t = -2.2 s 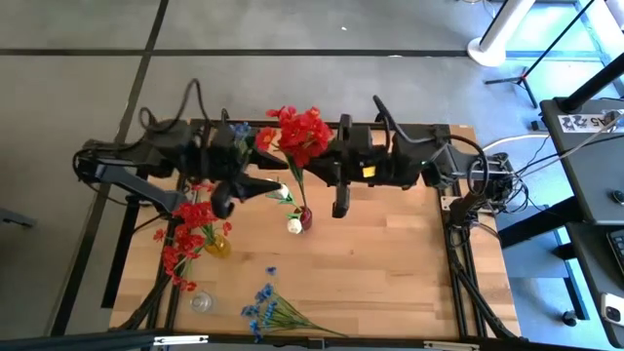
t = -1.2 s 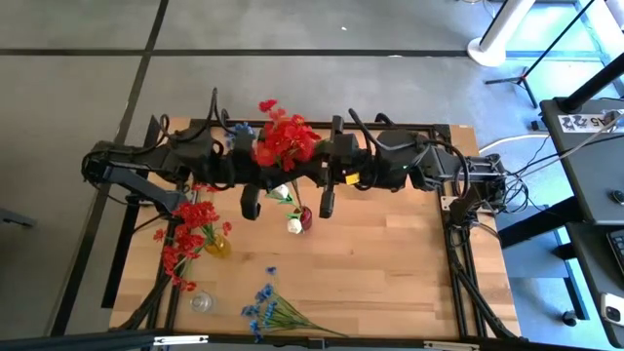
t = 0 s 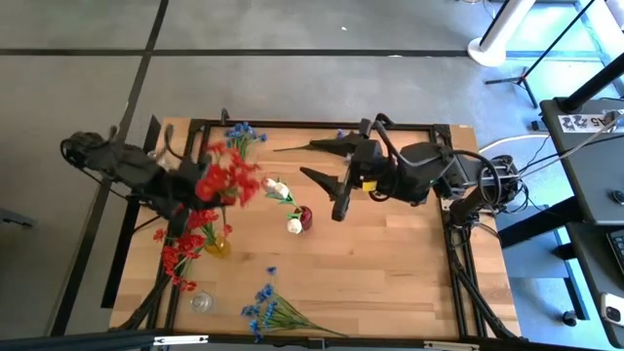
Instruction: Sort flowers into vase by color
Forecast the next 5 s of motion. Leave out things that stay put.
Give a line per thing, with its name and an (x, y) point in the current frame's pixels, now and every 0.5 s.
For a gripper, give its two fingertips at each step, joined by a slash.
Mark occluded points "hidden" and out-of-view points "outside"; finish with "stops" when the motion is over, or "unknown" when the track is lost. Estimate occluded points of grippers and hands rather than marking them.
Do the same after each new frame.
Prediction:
red flower bunch: (228, 181) (219, 222) (210, 263) (204, 302) (207, 317) (215, 298) (223, 279) (222, 281) (221, 283) (220, 270) (219, 256)
red flower bunch: (192, 232) (192, 232) (192, 232) (192, 232) (192, 231) (192, 225) (193, 215) (194, 213) stops
robot's left gripper: (235, 203)/(234, 204) (242, 242)/(241, 243) (229, 276)/(229, 277) (225, 302)/(224, 303) (222, 315)/(222, 316) (224, 277)/(224, 278) (222, 260)/(222, 261) (221, 260)/(221, 261) (225, 259)/(225, 260) (224, 252)/(224, 253) (224, 246)/(224, 247)
robot's right gripper: (300, 168)/(309, 144) (305, 153)/(318, 132) (303, 165)/(314, 144) (311, 208)/(319, 183) (321, 228)/(328, 203) (320, 216)/(331, 193) (319, 218)/(330, 196) (319, 218)/(330, 196) (319, 217)/(330, 195) (313, 223)/(324, 201) (304, 235)/(314, 213)

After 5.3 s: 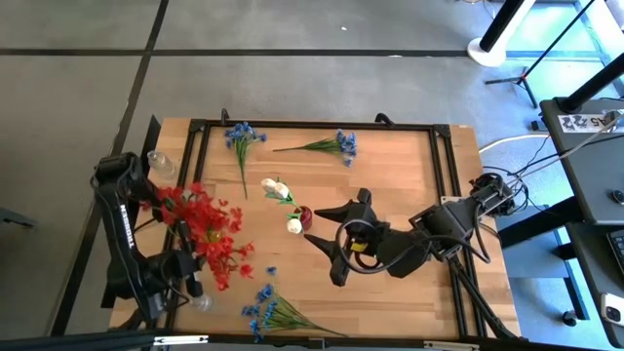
red flower bunch: (218, 249) (218, 239) (218, 228) (217, 220) (211, 219) (205, 217) stops
robot's left gripper: (224, 246)/(224, 247) (220, 234)/(220, 234) (222, 230)/(222, 231) (223, 226)/(223, 227) (216, 225)/(217, 232) (198, 230)/(200, 244) (178, 248)/(175, 263) (172, 261)/(162, 275) (196, 271)/(186, 287) (207, 283)/(200, 298) (209, 278)/(203, 293)
robot's right gripper: (305, 235)/(314, 213) (304, 236)/(314, 214) (304, 236)/(314, 215) (304, 236)/(314, 215) (304, 236)/(314, 215) (305, 236)/(315, 215) (306, 241)/(315, 219) (303, 261)/(310, 238) (292, 306)/(298, 284) (284, 330)/(288, 311) (285, 321)/(288, 304)

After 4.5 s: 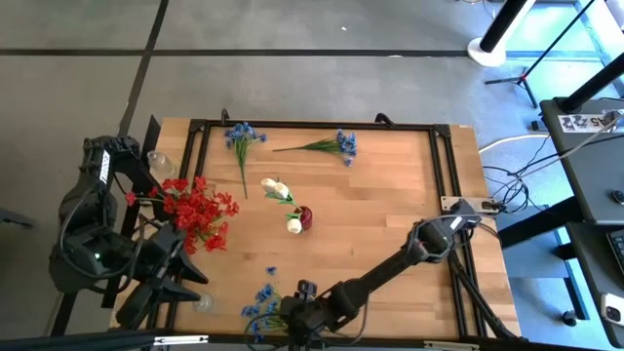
blue flower bunch: (277, 312) (276, 312) (268, 295) (269, 286) (270, 277) (268, 278) (246, 283) (193, 292) (159, 284) (159, 266) (152, 259)
robot's left gripper: (207, 283)/(200, 298) (209, 278)/(203, 293) (205, 285)/(197, 301) (228, 262)/(222, 284) (265, 270)/(260, 295) (283, 269)/(280, 292) (274, 282)/(274, 284) (188, 295)/(188, 297) (143, 306)/(143, 308) (156, 278)/(156, 279) (151, 267)/(151, 268)
robot's right gripper: (284, 330)/(288, 311) (285, 321)/(288, 304) (281, 302)/(282, 300) (284, 296)/(284, 295) (285, 287)/(286, 286) (284, 285)/(285, 285) (282, 292)/(283, 284) (288, 316)/(290, 293) (289, 305)/(292, 284) (291, 308)/(294, 287) (295, 312)/(299, 292)

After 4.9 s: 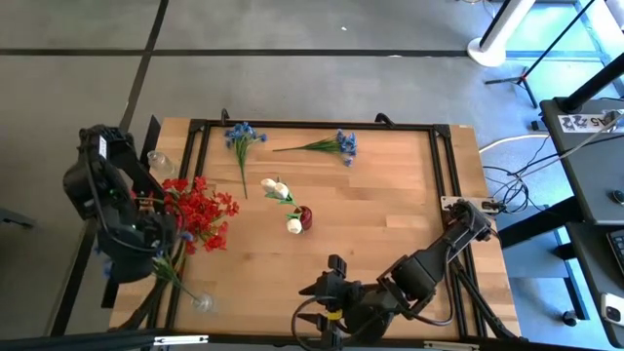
blue flower bunch: (152, 258) (152, 259) (152, 259) (151, 259) (146, 259) (152, 262) (158, 273) (155, 289) (157, 300) (177, 305) (190, 306)
robot's left gripper: (150, 268)/(150, 269) (148, 270)/(148, 271) (150, 268)/(149, 269) (147, 269)/(147, 271) (144, 267)/(144, 268) (149, 271)/(149, 272) (157, 277)/(157, 282) (153, 293)/(151, 305) (150, 304)/(148, 316) (172, 303)/(169, 314) (181, 310)/(181, 312)
robot's right gripper: (295, 313)/(299, 292) (296, 311)/(300, 291) (296, 311)/(300, 290) (296, 309)/(300, 289) (297, 309)/(301, 289) (296, 306)/(301, 286) (296, 306)/(301, 286) (296, 306)/(301, 286) (297, 306)/(301, 286) (299, 304)/(303, 284) (301, 292)/(305, 273)

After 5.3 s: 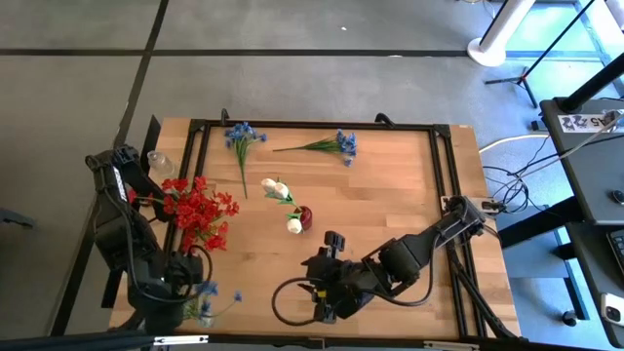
blue flower bunch: (329, 146) (329, 146) (329, 146) (329, 146) (329, 146) (328, 138) (328, 129) (328, 119) (323, 155) (318, 191) (317, 210)
robot's left gripper: (180, 307)/(180, 316) (172, 281)/(172, 294) (186, 253)/(184, 263) (220, 195)/(221, 204) (222, 156)/(229, 165) (221, 133)/(230, 142) (224, 127)/(233, 135) (220, 140)/(226, 149) (246, 180)/(243, 195) (297, 215)/(294, 239) (311, 219)/(312, 240)
robot's right gripper: (299, 285)/(303, 266) (298, 282)/(303, 263) (297, 267)/(303, 249) (326, 163)/(339, 152) (321, 137)/(334, 138) (333, 140)/(343, 148) (340, 138)/(346, 144) (330, 105)/(330, 106) (304, 128)/(304, 127) (323, 195)/(323, 195) (323, 218)/(323, 218)

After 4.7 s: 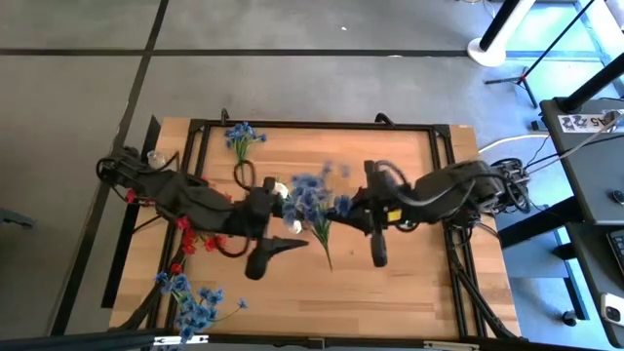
blue flower bunch: (316, 206) (318, 213) (320, 244) (326, 251) (320, 255) (317, 255) (298, 263) (225, 298) (180, 309) (170, 314) (190, 309)
robot's left gripper: (308, 220)/(306, 243) (312, 225)/(313, 245) (309, 246)/(308, 264) (327, 263)/(323, 282) (333, 264)/(329, 282) (330, 266)/(330, 267) (309, 277)/(309, 278) (228, 331)/(228, 331) outside (168, 329)/(168, 330) (199, 313)/(199, 314)
robot's right gripper: (324, 213)/(324, 213) (324, 223)/(324, 223) (325, 250)/(325, 250) (318, 255)/(318, 255) (312, 264)/(312, 262) (312, 258)/(311, 251) (335, 255)/(336, 220) (351, 249)/(358, 216) (342, 237)/(355, 210) (336, 236)/(352, 212) (334, 238)/(350, 214)

